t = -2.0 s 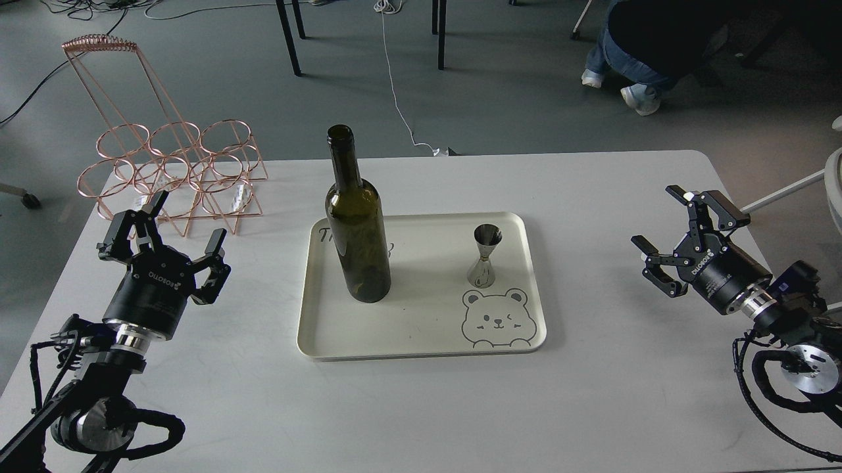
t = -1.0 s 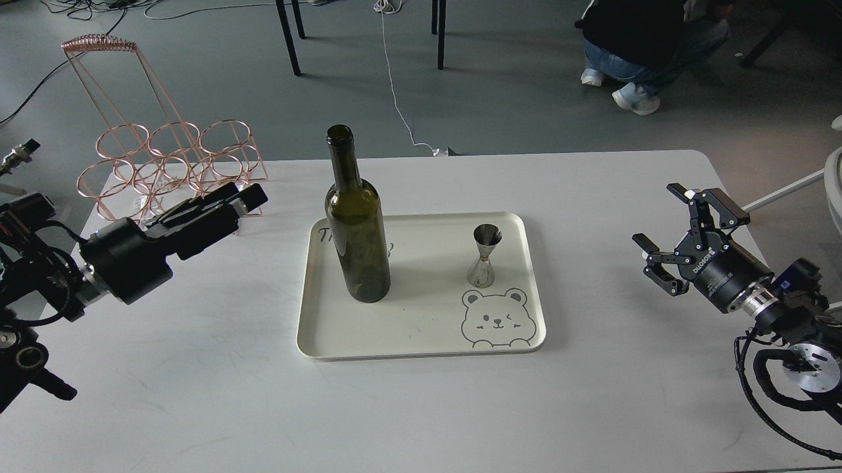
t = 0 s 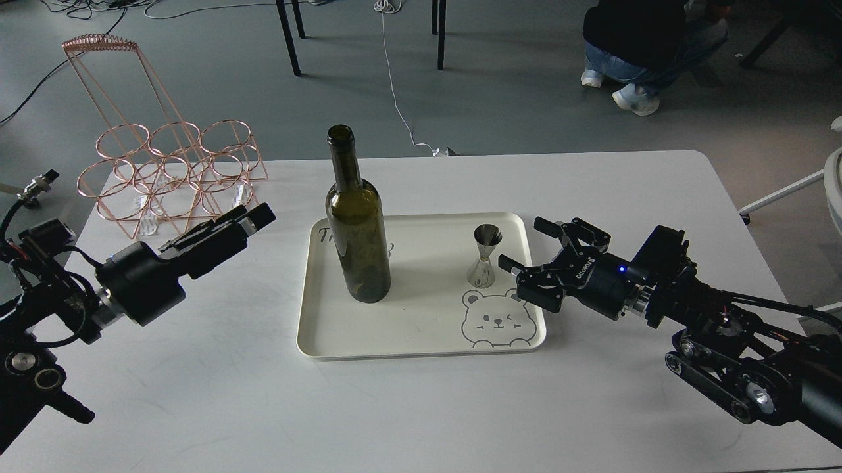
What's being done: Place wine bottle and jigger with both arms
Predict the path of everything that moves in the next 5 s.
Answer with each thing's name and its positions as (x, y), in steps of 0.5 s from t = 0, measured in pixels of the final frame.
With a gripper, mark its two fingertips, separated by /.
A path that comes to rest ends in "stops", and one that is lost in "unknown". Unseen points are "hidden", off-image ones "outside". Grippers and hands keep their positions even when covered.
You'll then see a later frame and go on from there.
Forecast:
steel jigger: (484, 256) (484, 256) (484, 256) (495, 218) (598, 202) (644, 225) (653, 240) (655, 251) (658, 252) (662, 253) (666, 254)
robot's right gripper: (499, 261)/(532, 227) (467, 272)/(498, 241) (462, 257)/(473, 247) (470, 214)/(480, 207) (596, 175)/(608, 171) (627, 215)/(641, 212) (637, 228)/(652, 225) (634, 241)/(672, 234) (679, 254)/(724, 246) (744, 248)/(781, 261) (750, 67)/(719, 122)

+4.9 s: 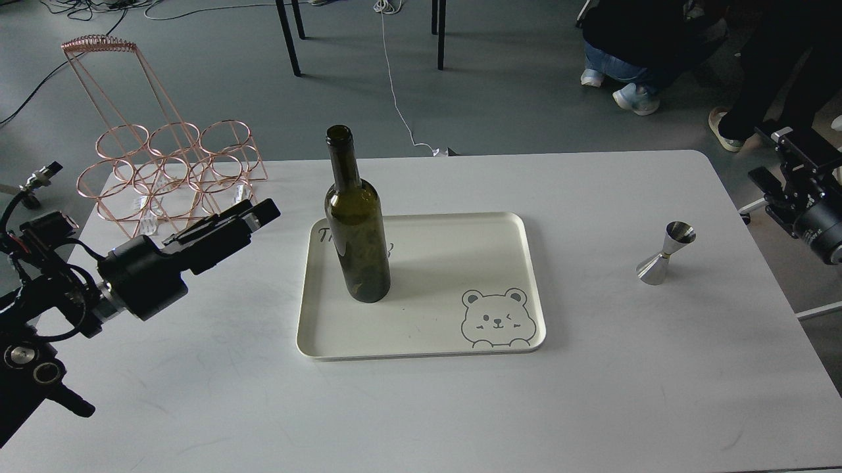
dark green wine bottle: (358, 221) (358, 221) (358, 221) (358, 221) (358, 221) (359, 222) (347, 140) (241, 78) (190, 70) (185, 79) (184, 85)
robot's left gripper: (275, 206)/(256, 208) (295, 171)/(263, 151) (338, 193)/(301, 156) (378, 185)/(342, 149) (377, 172)/(350, 148) (370, 161)/(364, 155) (370, 88)/(363, 82) outside outside outside outside
robot's right gripper: (764, 96)/(745, 146) (685, 71)/(640, 126) (680, 82)/(636, 135) (679, 91)/(637, 144) (679, 94)/(637, 146) (679, 94)/(637, 146) (676, 96)/(635, 148) (675, 99)/(634, 151) (673, 101)/(633, 152) (672, 108)/(632, 159) (672, 108)/(632, 159)

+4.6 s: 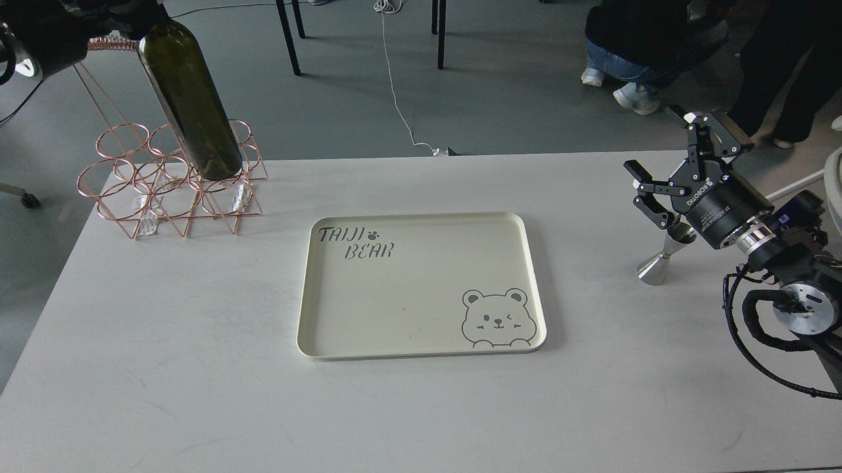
dark green wine bottle: (184, 81) (184, 86) (185, 93) (187, 99) (189, 108) (191, 118) (195, 125) (199, 134) (203, 142) stops
robot's left gripper: outside outside outside (171, 11)/(162, 8) (172, 22)/(162, 20) (175, 40)/(165, 37) (176, 47)/(166, 45) (181, 58)/(171, 56) (186, 68)/(176, 66) (189, 75)/(173, 72) (198, 79)/(157, 72)

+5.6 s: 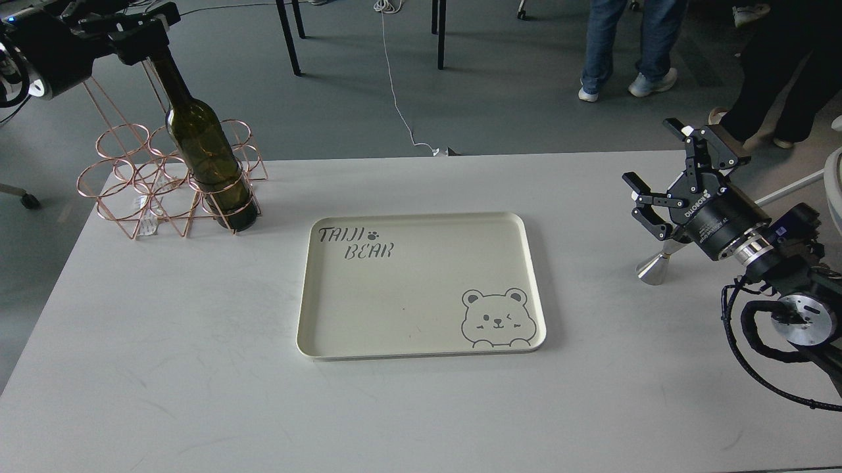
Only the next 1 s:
robot's left gripper: (176, 8)/outside outside (257, 84)/(281, 129)
robot's right gripper: (669, 122)/(630, 171) (666, 108)/(622, 159) (647, 110)/(602, 159)

